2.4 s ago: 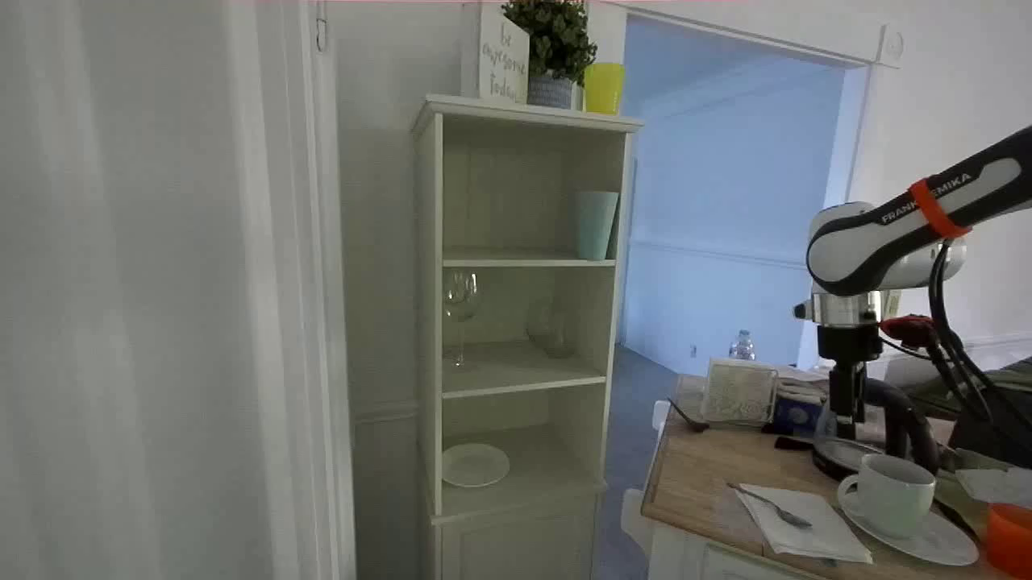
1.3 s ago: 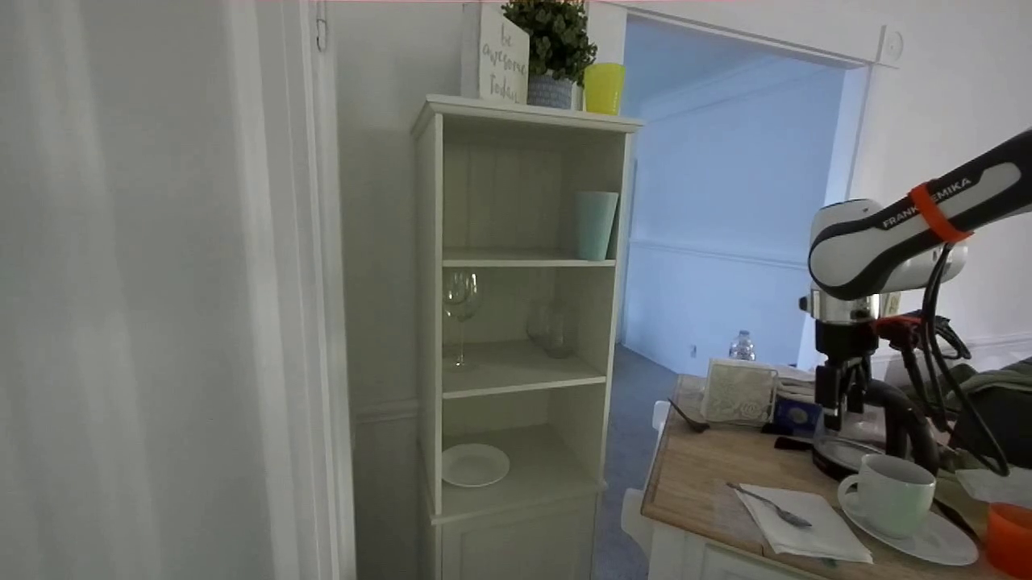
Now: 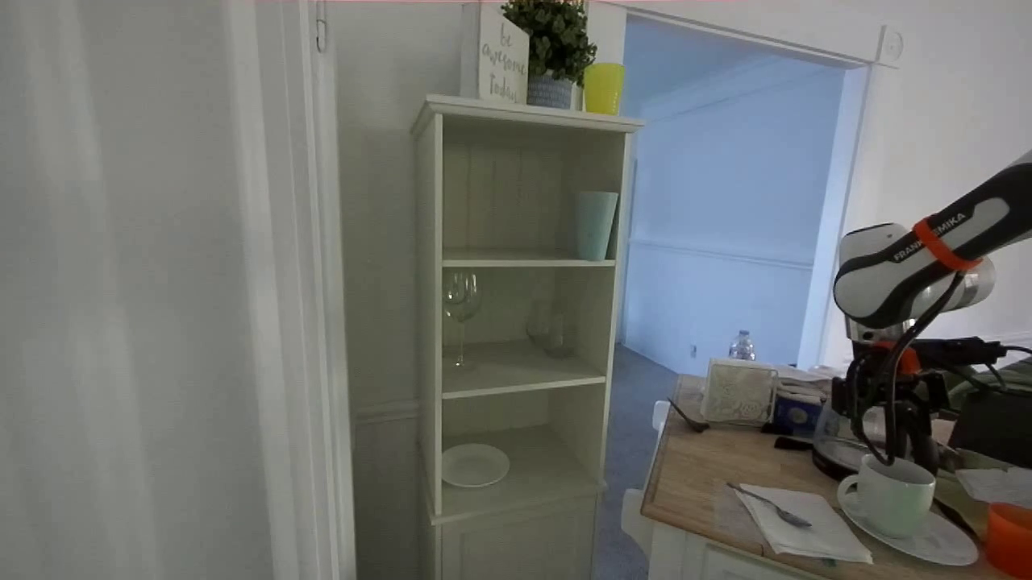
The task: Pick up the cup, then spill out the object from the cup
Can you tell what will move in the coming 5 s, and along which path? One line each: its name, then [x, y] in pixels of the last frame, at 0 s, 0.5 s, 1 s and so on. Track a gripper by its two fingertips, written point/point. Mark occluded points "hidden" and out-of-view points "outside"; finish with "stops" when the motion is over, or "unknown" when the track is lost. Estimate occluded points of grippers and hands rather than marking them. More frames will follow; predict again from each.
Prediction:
white cup: [892, 495] [892, 495] [892, 495] [892, 495] [896, 496] [905, 497] [890, 479] [861, 458] [823, 438] [817, 427] [832, 436]
gripper: [922, 432]/[861, 436] [914, 447]/[849, 443] [903, 448]/[839, 437] [903, 461]/[839, 447] [896, 476]/[855, 466] [880, 478]/[873, 476] [868, 467]/[862, 465] [837, 435]/[831, 434] [799, 415]/[793, 413] [811, 398]/[806, 394] [819, 419]/[814, 415]

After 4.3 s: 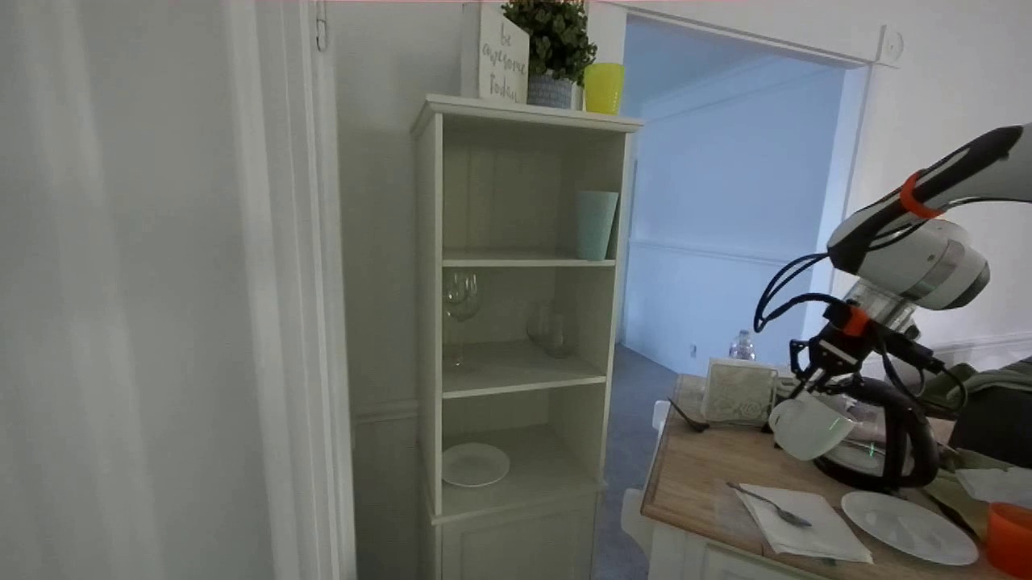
white cup: [810, 425] [832, 430] [827, 449] [812, 460] [792, 454] [776, 427] [772, 411] [772, 399] [770, 391] [769, 390] [766, 405]
small blue and green block: hidden hidden hidden hidden hidden hidden hidden hidden [811, 482] [836, 488] [838, 488]
gripper: [798, 403]/[793, 400] [823, 405]/[818, 401] [809, 437]/[804, 432] [804, 446]/[799, 442] [785, 436]/[781, 431] [777, 411]/[775, 406] [776, 394]/[774, 388] [780, 384]/[779, 379] [781, 374]/[781, 369] [782, 375]/[782, 369] [772, 388]/[771, 383]

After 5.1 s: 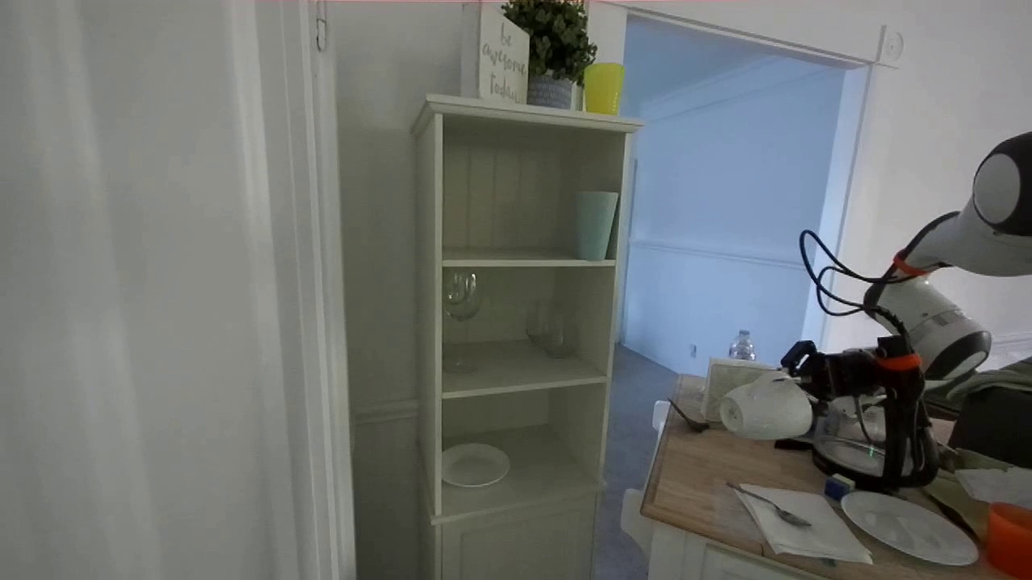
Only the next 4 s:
white cup: [766, 408] [754, 416] [744, 419] [735, 424] [731, 432] [736, 439] stops
gripper: [769, 390]/[768, 384] [751, 396]/[749, 392] [741, 405]/[738, 402] [724, 405]/[721, 404] [721, 421]/[718, 420] [728, 430]/[725, 430] [732, 431]/[727, 432] [737, 425]/[718, 428] [750, 392]/[718, 390]

